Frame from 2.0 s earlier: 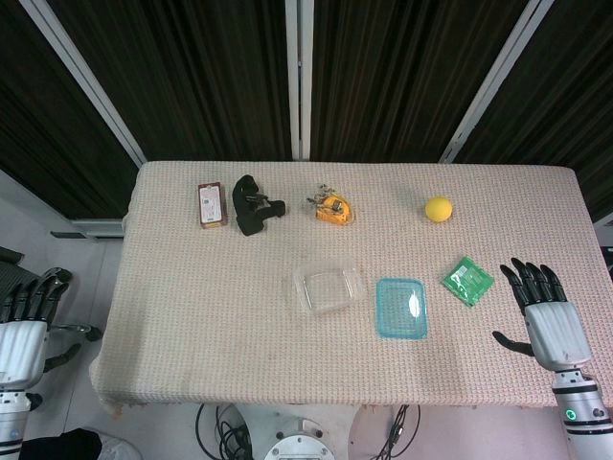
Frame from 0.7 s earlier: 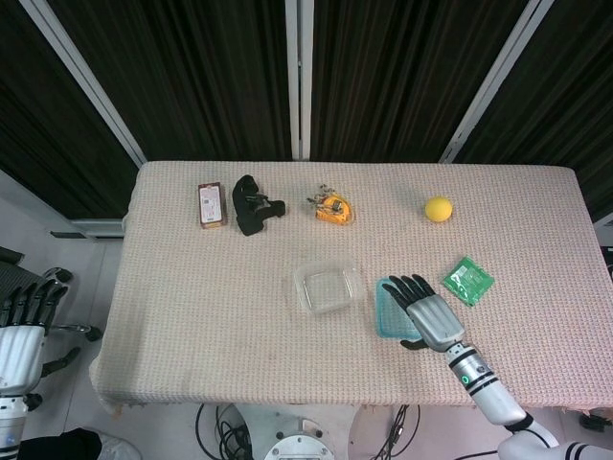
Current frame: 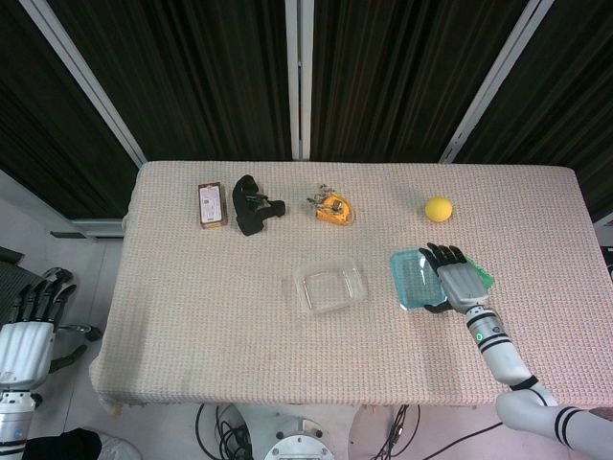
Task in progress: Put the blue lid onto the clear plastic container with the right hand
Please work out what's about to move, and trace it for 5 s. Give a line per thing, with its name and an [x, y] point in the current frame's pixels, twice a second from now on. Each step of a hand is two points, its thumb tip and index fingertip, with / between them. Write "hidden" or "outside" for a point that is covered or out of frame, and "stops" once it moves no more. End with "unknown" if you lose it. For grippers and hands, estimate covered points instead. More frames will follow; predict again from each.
blue plastic lid: [419, 277] [419, 277] [419, 277] [403, 291] [396, 303] [396, 303] [396, 303] [396, 302] [400, 296] [407, 284] [350, 283]
left robot hand: [86, 346]/[75, 285] [90, 344]/[81, 283] [94, 342]/[86, 281] [94, 342]/[86, 282] [92, 346]/[83, 284] [92, 348]/[83, 288] [94, 350]/[86, 289] [93, 352]/[86, 291] [93, 353]/[86, 291] [95, 353]/[87, 291] [97, 353]/[91, 291]
right robot hand: [425, 307]/[420, 249] [445, 280]/[441, 240] [437, 270]/[428, 238] [404, 282]/[391, 249] [384, 312]/[365, 273] [403, 337]/[380, 281] [405, 333]/[386, 279] [395, 328]/[378, 275] [395, 323]/[378, 270] [402, 312]/[385, 259] [352, 311]/[326, 260]

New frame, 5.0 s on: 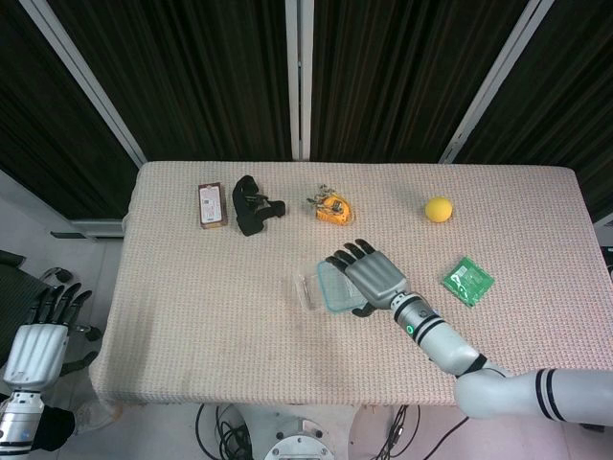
blue plastic lid: [350, 283] [326, 286] [324, 284] [324, 280] [325, 275] stops
right robot hand: [352, 311]/[326, 260] [327, 313]/[301, 264] [325, 311]/[299, 261] [325, 307]/[300, 258] [326, 302]/[302, 253] [328, 299]/[303, 248] [332, 301]/[305, 249] [344, 309]/[316, 254] [370, 324]/[343, 266] [368, 324]/[341, 268] [358, 325]/[329, 267]

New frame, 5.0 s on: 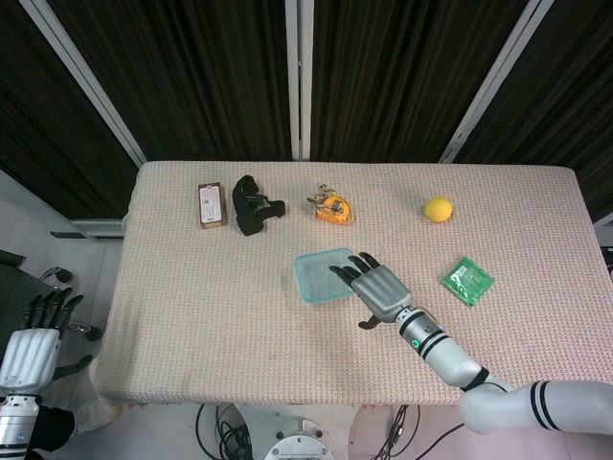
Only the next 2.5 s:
right robot hand: [358, 325]/[329, 267] [332, 338]/[295, 287] [333, 334]/[297, 283] [333, 315]/[302, 259] [329, 311]/[300, 258] [342, 306]/[315, 249]

